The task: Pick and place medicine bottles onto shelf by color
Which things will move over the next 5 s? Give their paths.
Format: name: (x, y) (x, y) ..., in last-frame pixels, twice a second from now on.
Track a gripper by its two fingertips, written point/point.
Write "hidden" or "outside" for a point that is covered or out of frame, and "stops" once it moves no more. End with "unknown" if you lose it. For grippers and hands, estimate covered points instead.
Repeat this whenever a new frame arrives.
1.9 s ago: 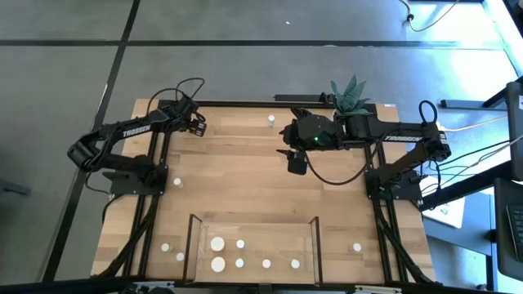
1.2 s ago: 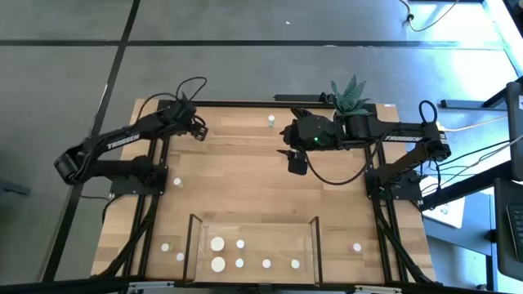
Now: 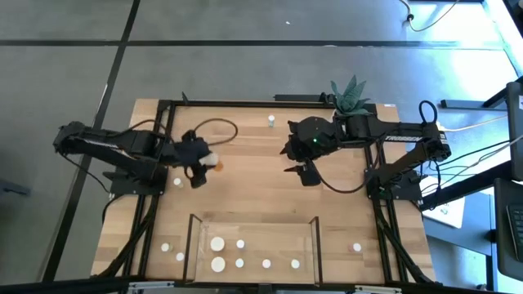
orange bottle with large white cap: (213, 162) (216, 184) (218, 206) (220, 221) stops
robot's left gripper: (213, 155)/(216, 166) (221, 185)/(222, 197) (223, 210)/(222, 223) (223, 216)/(221, 228) stops
robot's right gripper: (284, 171)/(281, 155) (285, 175)/(280, 159) (285, 175)/(280, 159) (285, 175)/(280, 159) (286, 177)/(280, 161) (288, 183)/(281, 167) stops

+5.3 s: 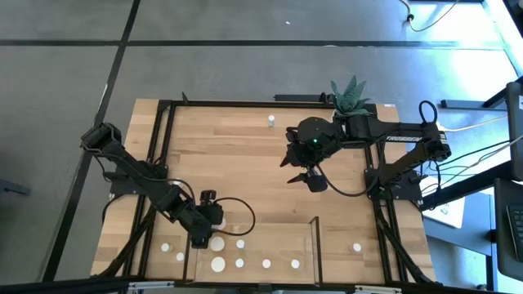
robot's left gripper: (221, 218)/(220, 231) (221, 218)/(220, 231) (221, 218)/(220, 231) (220, 220)/(218, 233) (221, 220)/(218, 233) (221, 220)/(218, 233) (222, 219)/(219, 232) (222, 219)/(218, 235) (223, 220)/(219, 239) (222, 206)/(217, 225) (216, 180)/(217, 198)

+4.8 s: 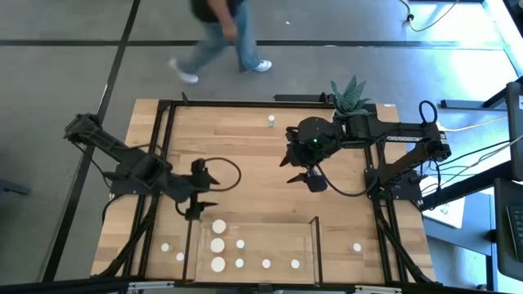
robot's left gripper: (220, 185)/(218, 204) (203, 176)/(208, 192) (174, 167)/(188, 176) (174, 170)/(187, 180) (175, 174)/(187, 185) (176, 176)/(187, 187) (174, 178)/(185, 189) (176, 179)/(184, 188) (177, 181)/(183, 186) (178, 181)/(182, 185) (196, 172)/(200, 177)
robot's right gripper: (287, 183)/(280, 167) (284, 182)/(278, 166) (284, 182)/(278, 166) (284, 182)/(278, 166) (284, 182)/(278, 166) (284, 182)/(278, 166) (284, 182)/(278, 166) (284, 182)/(278, 166) (284, 182)/(278, 166) (288, 183)/(282, 168) (298, 184)/(291, 168)

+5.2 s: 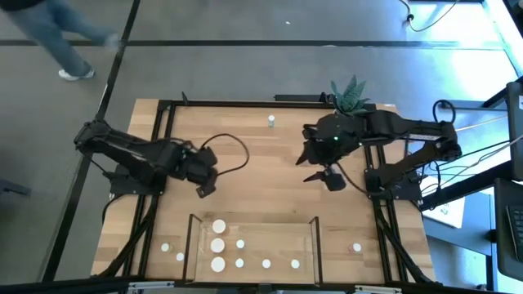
robot's left gripper: (205, 167)/(208, 173) (250, 171)/(250, 177) (259, 175)/(259, 181) (261, 178)/(261, 184) (261, 180)/(260, 185) (261, 180)/(260, 186) (261, 178)/(260, 188) (259, 171)/(259, 184) (245, 155)/(247, 168) (223, 148)/(228, 161) (217, 154)/(221, 168)
robot's right gripper: (303, 182)/(296, 166) (311, 186)/(303, 170) (310, 182)/(304, 166) (310, 182)/(304, 166) (310, 182)/(303, 166) (310, 182)/(303, 166) (310, 182)/(303, 166) (309, 182)/(303, 166) (308, 182)/(302, 165) (297, 177)/(293, 160) (270, 187)/(265, 172)

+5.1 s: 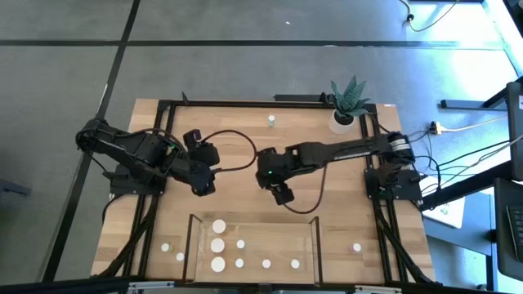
robot's left gripper: (216, 154)/(220, 168) (215, 155)/(219, 169) (215, 154)/(219, 169) (215, 154)/(219, 169) (215, 154)/(219, 169) (215, 154)/(219, 169) (215, 155)/(219, 169) (215, 155)/(219, 169) (215, 155)/(219, 169) (215, 155)/(219, 169) (215, 167)/(216, 182)
robot's right gripper: (267, 188)/(262, 174) (260, 190)/(255, 177) (261, 192)/(256, 180) (260, 187)/(257, 180) (264, 192)/(261, 186) (277, 216)/(275, 209) (288, 227)/(288, 219) (291, 241)/(292, 234) (290, 246)/(291, 239) stops

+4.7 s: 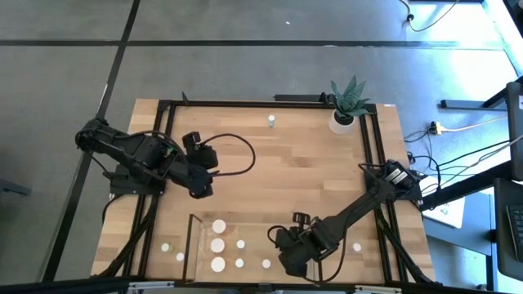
robot's left gripper: (215, 157)/(219, 171) (215, 170)/(215, 186) (215, 171)/(215, 186) (215, 171)/(215, 186) (215, 171)/(215, 186) (204, 173)/(206, 188) (183, 203)/(183, 218) (170, 237)/(167, 252) (164, 243)/(160, 257) (165, 241)/(162, 255) (167, 241)/(163, 254)
robot's right gripper: (289, 248)/(289, 241) (291, 249)/(291, 242) (291, 251)/(292, 242) (290, 252)/(292, 238) (283, 252)/(284, 237) (278, 236)/(280, 221) (275, 226)/(275, 210) (270, 227)/(268, 211) (268, 223)/(267, 207) stops

